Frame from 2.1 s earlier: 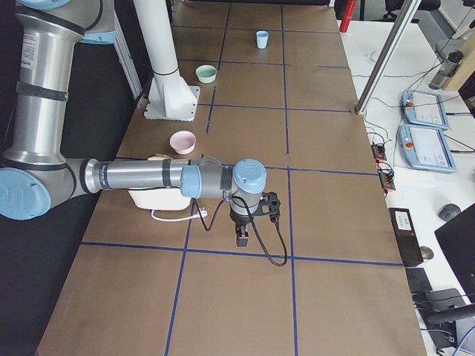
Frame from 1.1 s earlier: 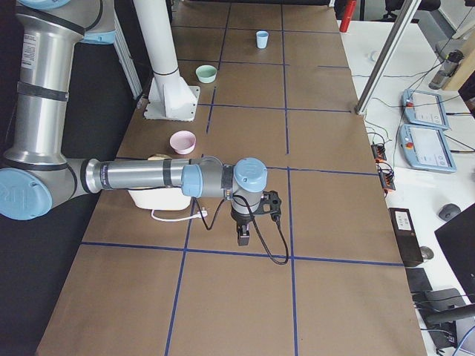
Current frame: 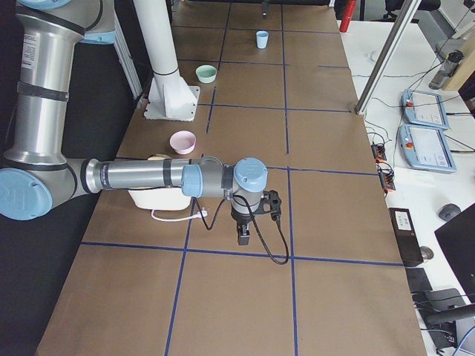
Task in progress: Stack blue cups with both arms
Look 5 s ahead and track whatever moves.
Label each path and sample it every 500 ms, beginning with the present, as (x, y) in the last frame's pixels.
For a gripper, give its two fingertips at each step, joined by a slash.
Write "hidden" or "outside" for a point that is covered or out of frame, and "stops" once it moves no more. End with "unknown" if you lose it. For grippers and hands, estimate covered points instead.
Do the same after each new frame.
light blue cup: (262, 39) (262, 39) (262, 39) (262, 40) (262, 41) (269, 49) (269, 74) (267, 90) (264, 95) (262, 100) (262, 100)
robot's left gripper: (263, 17)/(261, 22) (260, 27)/(259, 33) (257, 34)/(256, 41) (257, 40)/(257, 43) (258, 42)/(258, 42) (266, 46)/(266, 46) (263, 75)/(263, 75) (260, 93)/(260, 94) (258, 98)/(259, 100) (260, 80)/(263, 89) (270, 37)/(269, 45)
robot's right gripper: (239, 216)/(241, 241) (239, 216)/(241, 241) (239, 216)/(241, 241) (239, 216)/(241, 241) (239, 216)/(241, 241) (239, 216)/(241, 241) (239, 216)/(241, 240) (239, 216)/(241, 240) (239, 215)/(242, 240) (244, 211)/(248, 235) (249, 206)/(255, 230)

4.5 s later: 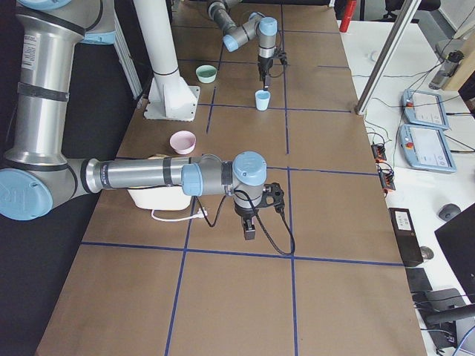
light blue cup: hidden hidden hidden (250, 197) (250, 197) (250, 197) (250, 197) (250, 197) (255, 176) (265, 130) (266, 97)
robot's left gripper: (259, 83)/(263, 92) (269, 40)/(268, 49) (271, 4)/(268, 11) outside outside stops
robot's right gripper: (243, 211)/(247, 236) (249, 207)/(254, 231) (256, 200)/(259, 224) (262, 190)/(263, 213) (263, 179)/(263, 200) (258, 186)/(258, 206) (253, 194)/(253, 212) (251, 201)/(252, 208) (255, 187)/(255, 188) (269, 134)/(268, 134) (264, 95)/(264, 96)

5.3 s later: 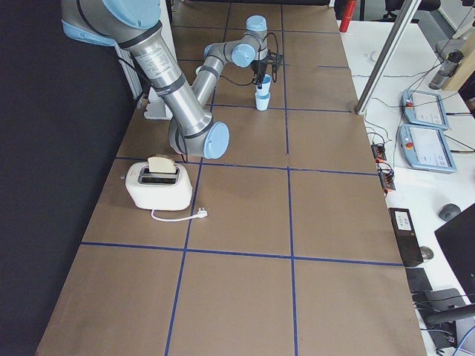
light blue cup: (263, 85) (263, 90) (263, 95) (263, 98) hidden hidden (263, 98) stops
robot's right gripper: (260, 89)/(260, 89) (260, 90)/(259, 90) (261, 91)/(261, 91) (262, 89)/(259, 95) (281, 107)/(280, 121) (281, 169)/(287, 189) (246, 216)/(251, 241) (239, 221)/(244, 247) stops

